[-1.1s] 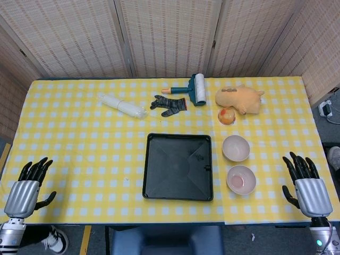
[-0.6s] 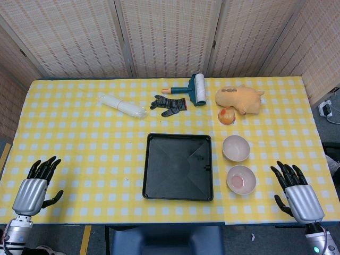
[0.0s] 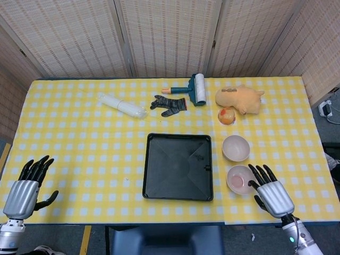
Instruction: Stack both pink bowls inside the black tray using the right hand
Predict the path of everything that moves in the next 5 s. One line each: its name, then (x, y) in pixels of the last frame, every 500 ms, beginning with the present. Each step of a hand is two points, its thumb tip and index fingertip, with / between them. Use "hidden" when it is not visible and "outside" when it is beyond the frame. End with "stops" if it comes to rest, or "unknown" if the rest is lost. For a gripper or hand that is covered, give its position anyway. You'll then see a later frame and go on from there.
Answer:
pink bowl with darker centre: (241, 180) (241, 179) (239, 177) (228, 170) (203, 161) (182, 161) (176, 164) (178, 162) stops
pale pink bowl: (236, 148) (236, 148) (236, 148) (236, 148) (236, 148) (236, 148) (236, 148) (236, 148) (236, 148) (235, 148) (229, 149)
left robot hand: (57, 192)/(53, 159) (56, 191)/(52, 158) (56, 191)/(51, 158) (54, 191)/(50, 158) (51, 190)/(45, 158) (50, 192)/(44, 159) (48, 191)/(42, 158) (49, 192)/(42, 158) (49, 191)/(43, 159) (48, 190)/(41, 158) (47, 189)/(40, 157)
right robot hand: (256, 197)/(249, 184) (251, 197)/(246, 187) (246, 193)/(244, 189) (238, 185)/(236, 181) (213, 175)/(211, 171) (194, 173)/(189, 166) (197, 173)/(183, 151) (222, 167)/(216, 148) (243, 169)/(237, 153) (240, 165)/(237, 156) (233, 164)/(232, 160)

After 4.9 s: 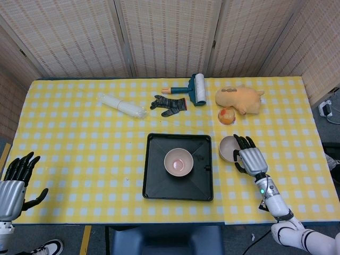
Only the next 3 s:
pale pink bowl: (233, 149) (214, 150) (182, 153) (175, 160) (178, 161) stops
left robot hand: (47, 189)/(39, 157) (48, 190)/(40, 158) (45, 191)/(37, 158) (42, 190)/(32, 157) (43, 191)/(32, 157) (43, 191)/(32, 157) (48, 193)/(40, 158)
right robot hand: (236, 163)/(235, 160) (220, 165)/(219, 162) (194, 166)/(191, 163) (188, 172)/(185, 169) (191, 172)/(188, 168) (202, 169)/(188, 150) (260, 183)/(255, 155)

